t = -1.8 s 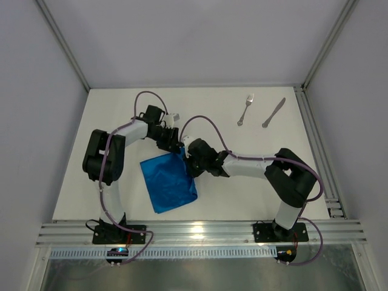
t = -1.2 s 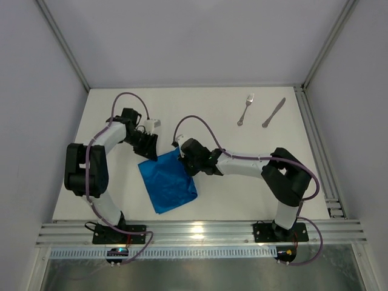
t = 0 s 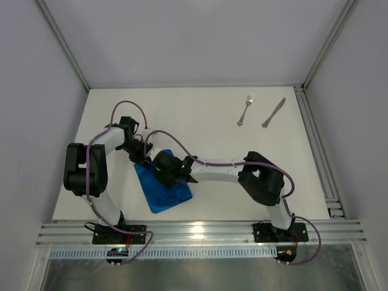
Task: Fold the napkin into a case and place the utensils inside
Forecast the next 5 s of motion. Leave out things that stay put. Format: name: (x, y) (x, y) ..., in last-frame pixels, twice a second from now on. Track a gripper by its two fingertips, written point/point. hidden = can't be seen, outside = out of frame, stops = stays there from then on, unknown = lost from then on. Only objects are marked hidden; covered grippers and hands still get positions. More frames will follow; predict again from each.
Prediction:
robot's left gripper: (148, 167)/(150, 168) (151, 160)/(157, 162) (156, 152)/(163, 155) (161, 153)/(163, 154) (162, 152)/(162, 152) (162, 152)/(163, 152) (161, 151)/(165, 153) (161, 151)/(165, 153) (160, 152)/(163, 154) (160, 154)/(161, 155) (157, 154)/(160, 156)
robot's right gripper: (166, 183)/(173, 174) (164, 185)/(172, 177) (164, 184)/(172, 176) (163, 183)/(171, 177) (164, 180)/(173, 174) (177, 174)/(185, 171) (181, 185)/(187, 183) (183, 186)/(189, 184) (185, 190)/(191, 188) stops

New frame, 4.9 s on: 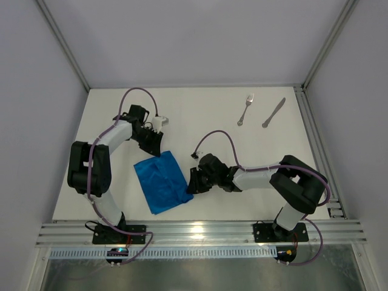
robot's left gripper: (157, 154)/(160, 156) (160, 155)/(161, 156) (161, 156)/(161, 156) (155, 157)/(155, 157) (153, 161)/(153, 161) (155, 155)/(160, 158) (161, 155)/(163, 156) (160, 152)/(164, 154) (160, 152)/(162, 154) stops

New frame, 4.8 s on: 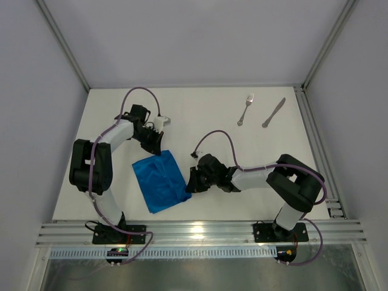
robot's left gripper: (161, 155)/(161, 155) (156, 160)/(156, 160) (151, 160)/(151, 160) (150, 163)/(150, 163) (150, 164)/(150, 164) (149, 162)/(149, 162) (152, 158)/(152, 158) (152, 158)/(152, 158) (153, 157)/(153, 157) (130, 147)/(136, 148) (130, 162)/(132, 162)
robot's right gripper: (186, 190)/(187, 190) (187, 189)/(187, 189) (187, 189)/(187, 189) (187, 186)/(190, 185) (174, 177)/(174, 177) (171, 192)/(171, 192) (169, 188)/(172, 186) (169, 194)/(174, 189) (171, 192)/(173, 191) (172, 190)/(172, 190) (167, 188)/(167, 188)

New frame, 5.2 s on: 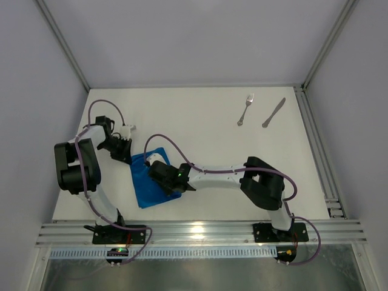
robot's left gripper: (132, 164)/(132, 164) (132, 164)/(132, 164) (133, 164)/(133, 164) (133, 163)/(135, 164) (141, 148)/(145, 150) (151, 158)/(154, 158) stops
robot's right gripper: (167, 188)/(167, 188) (160, 188)/(160, 188) (159, 190)/(159, 190) (158, 191)/(158, 191) (156, 190)/(156, 190) (156, 190)/(156, 190) (158, 189)/(164, 184) (158, 186)/(158, 186) (160, 191)/(160, 191) (168, 163)/(174, 161) (165, 170)/(170, 169)

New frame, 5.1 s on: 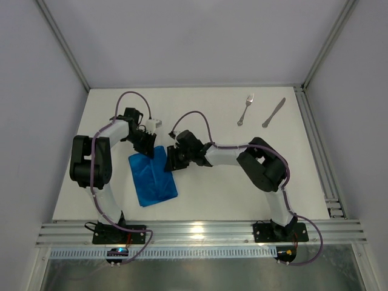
blue napkin: (153, 176) (153, 175) (157, 176) (164, 186) stops
robot's left gripper: (152, 157)/(153, 157) (152, 156)/(153, 157) (146, 158)/(149, 161) (148, 155)/(154, 159) (150, 164)/(151, 165) (146, 164)/(149, 165) (135, 157)/(139, 164) (132, 187)/(127, 198) (133, 186)/(127, 199) (133, 181)/(128, 193) (133, 182)/(131, 185)
robot's right gripper: (165, 170)/(170, 169) (169, 168)/(169, 168) (170, 166)/(170, 166) (174, 174)/(174, 174) (176, 168)/(180, 160) (170, 171)/(175, 164) (169, 177)/(170, 177) (164, 175)/(165, 175) stops

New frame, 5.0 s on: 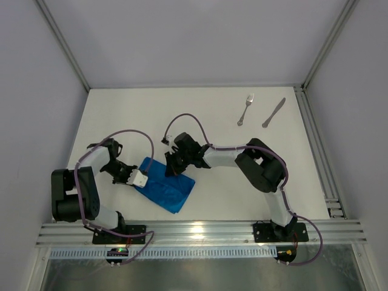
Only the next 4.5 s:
robot's left gripper: (133, 182)/(131, 185) (135, 184)/(135, 184) (138, 181)/(138, 181) (136, 179)/(136, 179) (136, 180)/(136, 180) (136, 179)/(136, 179) (136, 178)/(136, 178) (138, 175)/(135, 181) (134, 156)/(132, 164) (146, 165)/(147, 170)
robot's right gripper: (166, 175)/(166, 175) (167, 176)/(167, 176) (165, 178)/(167, 176) (161, 173)/(168, 164) (150, 196)/(161, 180) (153, 201)/(163, 187) (159, 197)/(160, 196) (159, 199)/(159, 199) stops

